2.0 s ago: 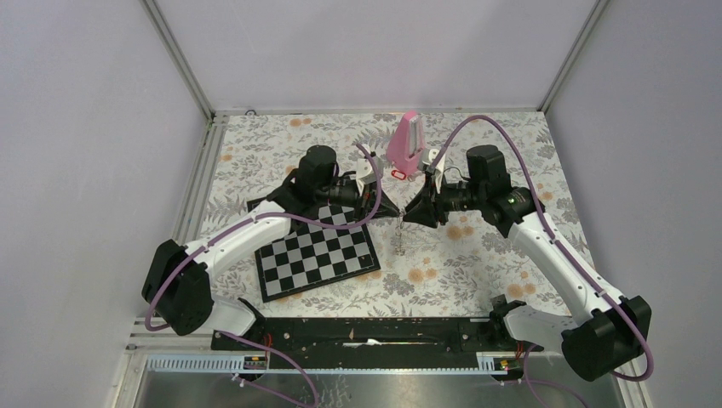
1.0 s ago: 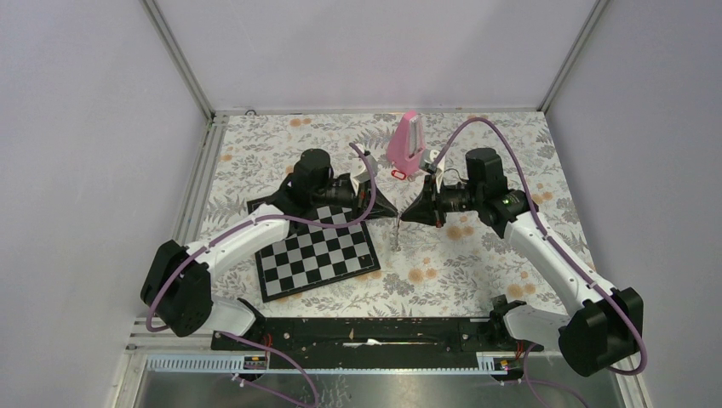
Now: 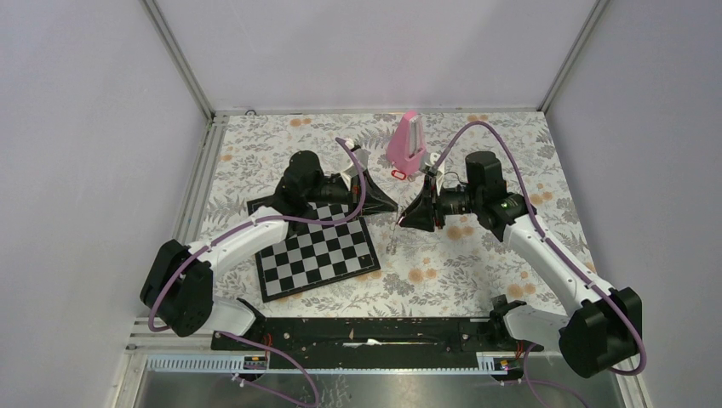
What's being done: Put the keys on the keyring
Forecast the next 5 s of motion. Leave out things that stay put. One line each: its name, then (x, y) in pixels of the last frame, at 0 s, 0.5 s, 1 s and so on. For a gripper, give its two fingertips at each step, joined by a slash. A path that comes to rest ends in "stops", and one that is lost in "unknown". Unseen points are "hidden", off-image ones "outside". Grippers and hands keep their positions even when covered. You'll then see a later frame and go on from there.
robot's left gripper: (398, 208)/(398, 208) (398, 210)/(398, 210) (397, 213)/(397, 213) (398, 212)/(398, 212) (398, 211)/(398, 211) (397, 210)/(397, 210) (397, 197)/(396, 214) (401, 210)/(400, 223) stops

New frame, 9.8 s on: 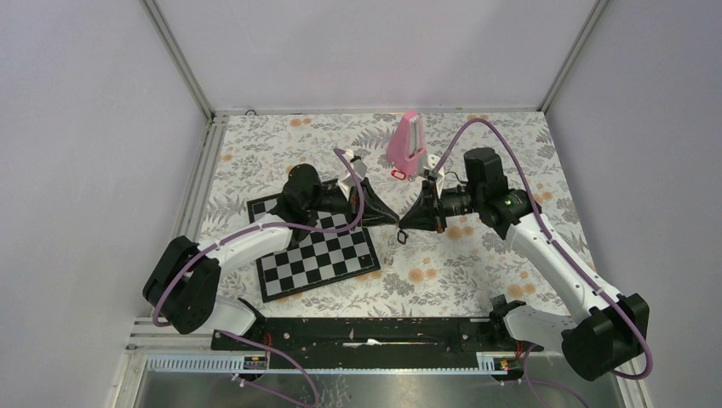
metal keyring plate: (393, 242) (400, 236) (408, 237) (411, 240) stops
key with black tag: (402, 236) (407, 231) (416, 229) (420, 231) (422, 233) (422, 235) stops
robot's left gripper: (399, 220)/(399, 220) (399, 204)/(398, 222) (402, 209)/(400, 223) (409, 213)/(407, 224) (412, 217)/(411, 224) (413, 219)/(413, 224) (415, 219)/(414, 226) (413, 225)/(412, 233) stops
robot's right gripper: (399, 224)/(399, 224) (406, 219)/(406, 219) (414, 218)/(414, 218) (418, 223)/(418, 223) (418, 225)/(418, 225) stops

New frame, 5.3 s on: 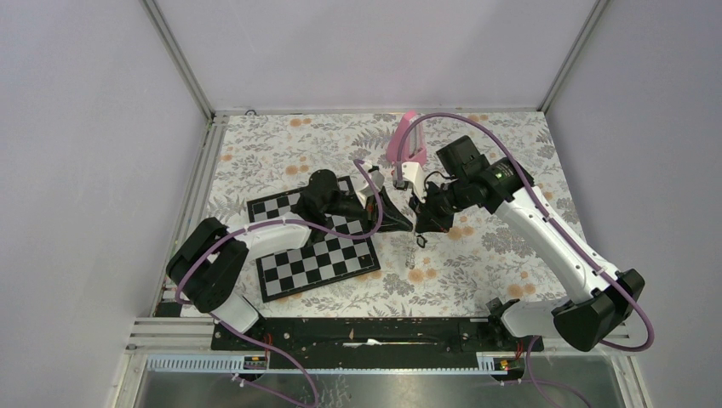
metal keyring plate: (411, 246) (407, 244) (402, 242) (397, 240) (398, 239) (398, 239) (398, 239) (399, 240) (401, 238) (407, 235) (412, 234)
key with black tag: (421, 239) (413, 236) (406, 231) (404, 229) (402, 231) (403, 231) (404, 231) (405, 231) (408, 231) (415, 228) (420, 226)
robot's left gripper: (413, 228)/(413, 228) (404, 217)/(404, 217) (403, 219)/(403, 219) (402, 217)/(402, 217) (402, 218)/(402, 218) (401, 218)/(401, 218) (402, 218)/(402, 218) (402, 218)/(402, 218) (402, 218)/(402, 219) (409, 205)/(406, 217) (415, 208)/(412, 219)
robot's right gripper: (417, 230)/(417, 229) (416, 234)/(421, 216) (409, 233)/(411, 219) (407, 229)/(407, 229) (402, 231)/(402, 231) (410, 230)/(411, 219) (406, 225)/(407, 216) (405, 222)/(405, 218) (405, 220)/(405, 220) (416, 213)/(416, 213) (418, 217)/(418, 217)

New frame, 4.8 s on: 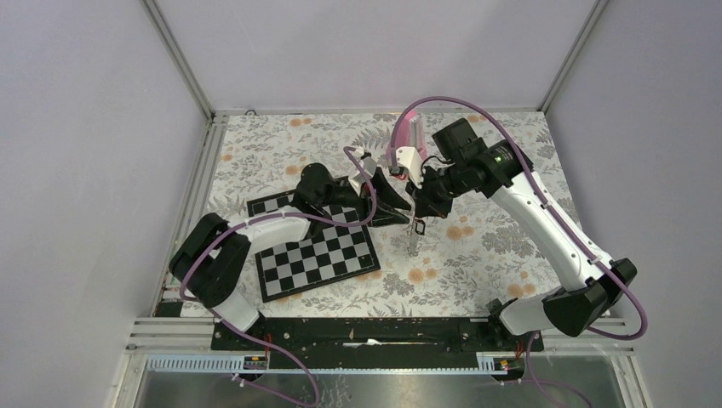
key with black tag: (420, 225) (421, 226) (422, 228) (420, 226) (416, 225) (410, 225) (405, 224) stops
robot's right gripper: (417, 215)/(417, 215) (419, 219)/(419, 219) (419, 219)/(419, 219) (418, 218)/(419, 218) (419, 224)/(424, 205) (407, 236)/(410, 216) (406, 227)/(406, 227) (404, 229)/(404, 229) (410, 229)/(412, 219) (408, 226)/(410, 216) (406, 221)/(407, 216)

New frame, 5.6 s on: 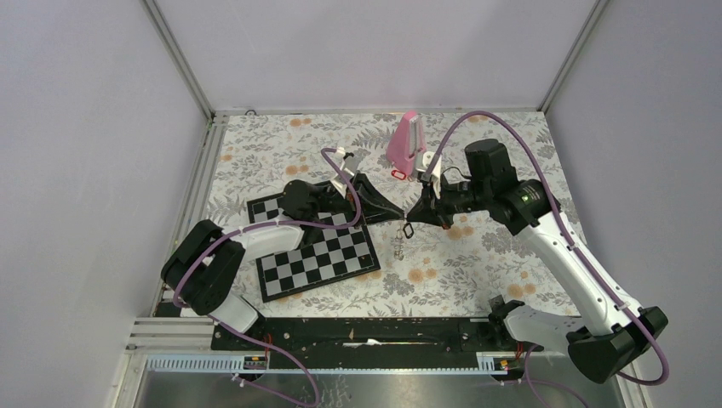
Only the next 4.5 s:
robot's right gripper: (407, 217)/(407, 217) (416, 218)/(416, 218) (415, 220)/(415, 220) (417, 223)/(417, 223) (416, 223)/(416, 223) (416, 223)/(416, 223) (416, 230)/(421, 209) (402, 234)/(405, 215) (400, 226)/(400, 225) (400, 227)/(400, 227)

